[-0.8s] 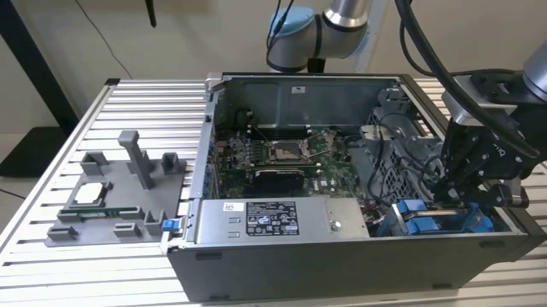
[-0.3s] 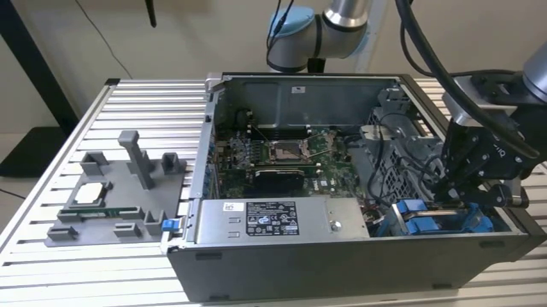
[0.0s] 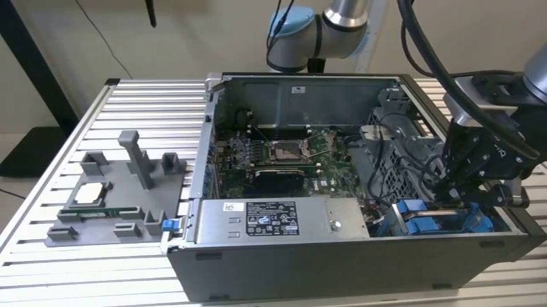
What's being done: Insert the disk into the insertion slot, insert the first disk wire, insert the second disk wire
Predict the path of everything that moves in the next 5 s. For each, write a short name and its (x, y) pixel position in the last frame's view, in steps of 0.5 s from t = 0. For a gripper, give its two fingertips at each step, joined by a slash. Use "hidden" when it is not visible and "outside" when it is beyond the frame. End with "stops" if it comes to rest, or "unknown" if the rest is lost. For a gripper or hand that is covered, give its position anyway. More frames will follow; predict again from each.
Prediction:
gripper: (442, 195)/(442, 195) (442, 195)/(442, 195) (442, 195)/(442, 195) (442, 196)/(442, 196) (442, 197)/(442, 197) (441, 198)/(441, 198) (440, 200)/(440, 200) (437, 165)/(463, 219) (441, 157)/(468, 213) (444, 153)/(472, 208) (446, 149)/(475, 205)

